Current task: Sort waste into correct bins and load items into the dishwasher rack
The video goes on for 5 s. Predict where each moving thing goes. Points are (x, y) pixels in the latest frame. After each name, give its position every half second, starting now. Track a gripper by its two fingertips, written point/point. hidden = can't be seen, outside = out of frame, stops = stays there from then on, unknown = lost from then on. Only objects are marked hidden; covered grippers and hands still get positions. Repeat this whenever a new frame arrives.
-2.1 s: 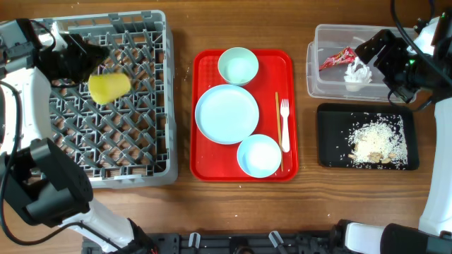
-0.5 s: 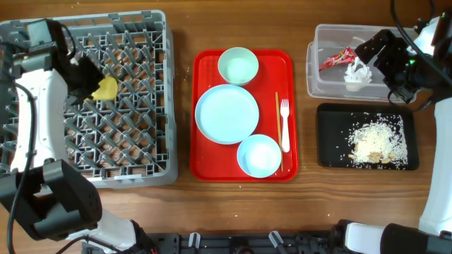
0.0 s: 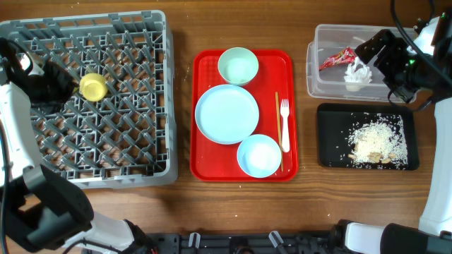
robot's left gripper: (78, 87)/(78, 87) (94, 88)/(94, 88) (91, 85)/(91, 85) (94, 88)/(94, 88) (74, 77)/(74, 77) (75, 60)/(75, 60) (82, 82)/(82, 82) (84, 76)/(84, 76) (72, 85)/(72, 85) (82, 80)/(82, 80) (89, 69)/(89, 69)

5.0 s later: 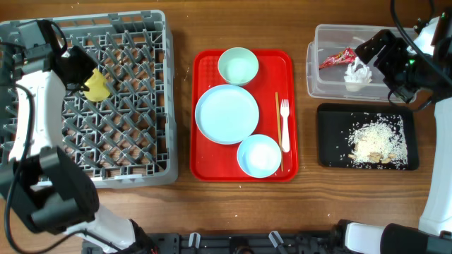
pale green bowl: (238, 66) (238, 66) (238, 66) (238, 66) (238, 66) (237, 68) (233, 69) (230, 65) (204, 54) hidden (72, 90)
robot's left gripper: (89, 69)/(89, 69) (165, 62)/(186, 46) (218, 52)/(254, 54) (244, 58)/(269, 71) (249, 74)/(259, 79) (251, 81)/(252, 81) (250, 75)/(250, 75) (252, 73)/(252, 73) (221, 57)/(221, 57) (127, 64)/(127, 64) (75, 72)/(75, 72)

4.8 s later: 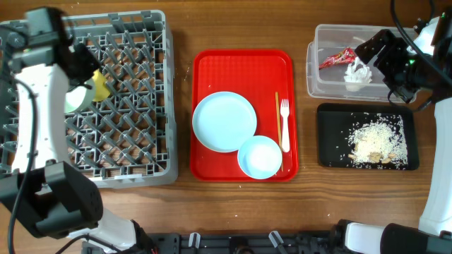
pale green bowl: (73, 92) (71, 87) (69, 98) (69, 99) (69, 99) (69, 99) (69, 99) (68, 99) (66, 99) stops
robot's left gripper: (87, 72)/(87, 72) (62, 68)/(62, 68) (60, 84)/(60, 84) (62, 103)/(61, 100) (73, 99)/(80, 86) (68, 99)/(83, 91) (82, 95)/(98, 87) (85, 101)/(101, 94) (81, 96)/(94, 93) (87, 101)/(95, 99) (90, 98)/(90, 98)

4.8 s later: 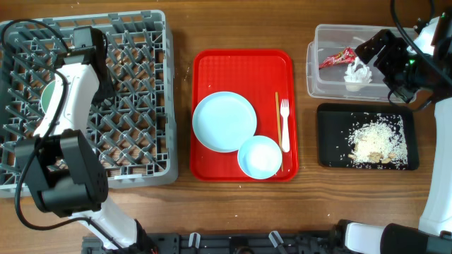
pale green bowl: (63, 99) hidden (75, 83) (75, 85) (68, 95) (64, 100) (64, 99) (62, 108) (60, 120) (59, 131) (60, 136)
robot's left gripper: (89, 98)/(89, 98) (97, 82)/(97, 82) (88, 73)/(88, 73) (75, 65)/(75, 65) (64, 73)/(64, 73) (56, 89)/(56, 89) (52, 85)/(52, 85) (57, 96)/(56, 94) (31, 139)/(21, 119) (60, 116)/(60, 116) (47, 132)/(47, 132)

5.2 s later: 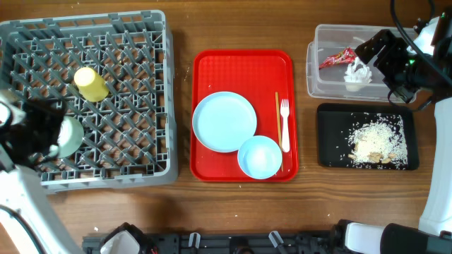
light blue plate: (225, 122) (225, 122) (225, 122) (225, 122) (225, 115) (225, 110) stops
light blue bowl: (260, 157) (260, 157) (260, 157) (259, 157) (253, 154) (240, 145) (219, 128) (158, 104) (123, 96) (125, 101) (119, 115)
robot's left gripper: (64, 115)/(68, 101) (218, 127)/(247, 131) (259, 158)/(284, 173) (260, 162)/(277, 176) (262, 159)/(274, 168) (257, 160)/(257, 160) (239, 141)/(239, 141) (164, 86)/(164, 86) (144, 80)/(144, 80) (137, 78)/(137, 78) (118, 93)/(118, 93)

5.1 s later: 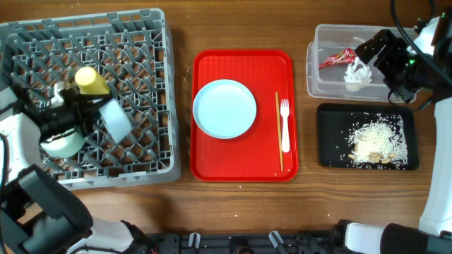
light blue bowl: (115, 120) (121, 113) (125, 109) hidden hidden (119, 110) (117, 112) (110, 115) (99, 115) (108, 112) (115, 109)
robot's left gripper: (113, 98)/(113, 97) (92, 130)/(93, 99) (106, 108)/(112, 97) (142, 108)/(171, 102) (128, 105)/(145, 102) (133, 113)/(150, 111) (135, 115)/(147, 114) (136, 112)/(136, 112) (125, 101)/(125, 101) (125, 87)/(125, 87) (104, 99)/(104, 99)

